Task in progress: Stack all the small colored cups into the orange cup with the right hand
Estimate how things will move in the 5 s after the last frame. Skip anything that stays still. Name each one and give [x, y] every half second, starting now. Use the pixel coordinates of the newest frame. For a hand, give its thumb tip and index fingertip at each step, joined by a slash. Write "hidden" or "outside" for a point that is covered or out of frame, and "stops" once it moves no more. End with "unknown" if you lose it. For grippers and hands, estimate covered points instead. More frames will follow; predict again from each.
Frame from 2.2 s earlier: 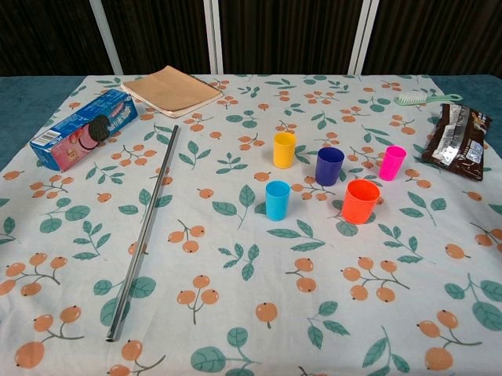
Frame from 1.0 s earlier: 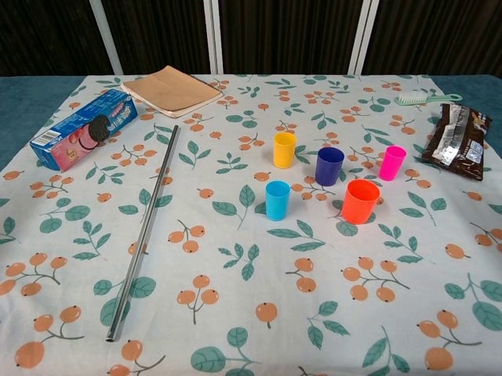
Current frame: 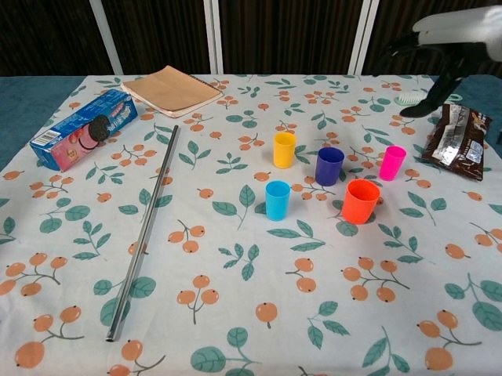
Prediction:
dark purple cup: [329, 166] [329, 166] [329, 166] [329, 166] [329, 166] [329, 166] [327, 164] [339, 151] [360, 141] [366, 164] [368, 173]
right robot hand: [402, 114]/[374, 74] [366, 153]/[345, 120] [348, 164]/[330, 136] [331, 168]/[315, 143] [328, 169]/[315, 150] [330, 169]/[318, 153] [327, 166]/[318, 151] [341, 152]/[330, 136] [364, 143]/[348, 125] [369, 167]/[353, 149] [372, 177]/[356, 158]

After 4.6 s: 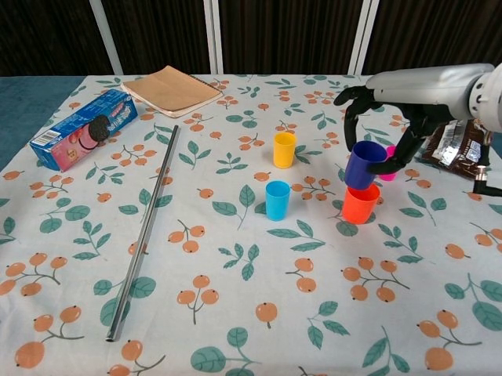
dark purple cup: [365, 165] [369, 175] [365, 189] [361, 201] stops
yellow cup: [284, 150] [284, 150] [284, 150] [284, 150] [284, 150] [284, 150] [284, 150] [284, 150] [283, 149] [284, 141] [346, 144]
right robot hand: [368, 168]/[351, 150] [373, 179]/[358, 160] [362, 162]/[338, 127] [340, 146]/[313, 101] [291, 136]/[277, 109] [280, 148]/[270, 127] [282, 151]/[275, 135] [285, 152]/[279, 136] [284, 152]/[279, 135] [285, 143]/[280, 126] [352, 146]/[339, 127]

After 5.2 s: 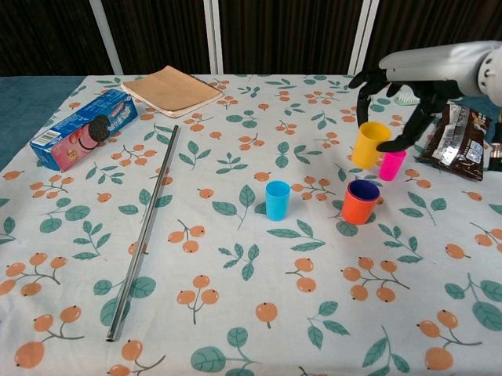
yellow cup: [370, 145] [382, 171] [370, 173] [367, 188] [362, 198] stops
right robot hand: [378, 148]/[362, 128] [391, 175]/[374, 154] [379, 177]/[362, 156] [377, 190]/[356, 165] [353, 173]/[318, 123] [314, 173]/[287, 139] [289, 192]/[268, 165] [281, 202]/[264, 181] [279, 203]/[267, 185] [278, 201]/[269, 184] [277, 199]/[268, 183]

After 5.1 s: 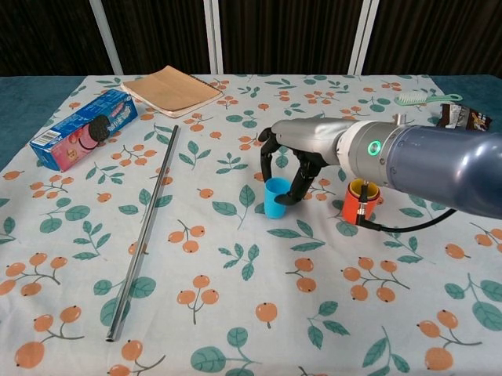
light blue cup: [276, 197] [315, 155] [373, 158] [382, 170] [374, 179] [363, 197] stops
right robot hand: [277, 199]/[267, 183] [318, 157]/[306, 139] [377, 159]/[364, 142] [385, 171]/[372, 154] [379, 181]/[364, 162] [381, 177]/[353, 139] [399, 148]/[380, 119] [406, 152]/[392, 135] [401, 155]/[389, 140] [396, 159]/[387, 145] [393, 160]/[386, 148]

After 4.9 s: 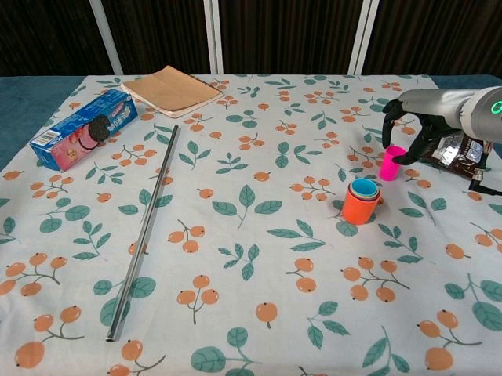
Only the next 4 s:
pink cup: [392, 163] [392, 163] [392, 163] [392, 163] [388, 159] [377, 148] [364, 154] [370, 166] [371, 177]
right robot hand: [394, 160]/[386, 147] [391, 161]/[384, 150] [391, 162]/[385, 150] [392, 163]/[386, 151] [388, 159]/[381, 147] [378, 148]/[369, 136] [366, 155]/[354, 141] [372, 168]/[360, 154] [373, 181]/[357, 163]

